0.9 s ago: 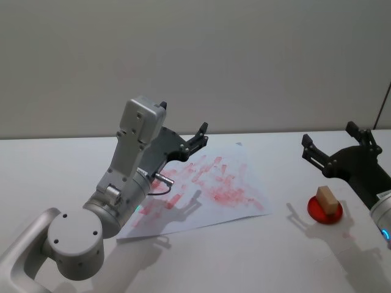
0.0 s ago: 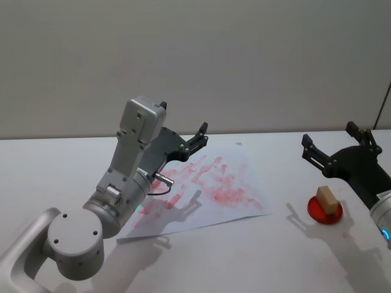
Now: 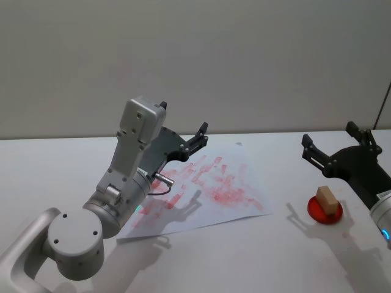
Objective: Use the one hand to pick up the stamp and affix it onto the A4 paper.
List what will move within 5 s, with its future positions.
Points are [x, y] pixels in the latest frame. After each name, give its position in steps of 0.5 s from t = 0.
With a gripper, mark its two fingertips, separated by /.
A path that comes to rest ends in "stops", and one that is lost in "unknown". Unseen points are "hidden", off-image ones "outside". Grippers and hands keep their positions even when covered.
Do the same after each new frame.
wooden block stamp: [327, 200] [327, 200] [327, 200] [327, 200] [327, 200] [327, 200] [327, 200] [326, 200] [319, 189] [294, 174] [262, 179]
robot's right gripper: [305, 140]/[347, 127] [305, 141]/[347, 128] [312, 160]/[355, 149] [328, 190]/[371, 182] [323, 200]/[362, 193] [312, 205]/[349, 196] [311, 204]/[339, 198] [318, 202]/[329, 200] [315, 193]/[323, 190] [290, 175]/[298, 172] [256, 181]/[262, 177]

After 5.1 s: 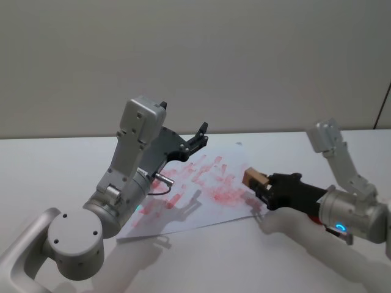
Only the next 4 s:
wooden block stamp: [256, 181] [235, 195] [233, 191] [237, 181] [266, 166] [316, 174] [342, 191] [336, 190] [331, 190]
white paper with red marks: [192, 189] [188, 189] [185, 184] [185, 180] stops
robot's right gripper: [252, 184]/[258, 179] [231, 200]/[236, 196] [227, 205]/[232, 201] [233, 190]/[238, 186] [259, 166]/[265, 161] [315, 179]/[323, 175] [345, 205]/[353, 203] [342, 206]/[349, 203] [326, 196]/[333, 193]

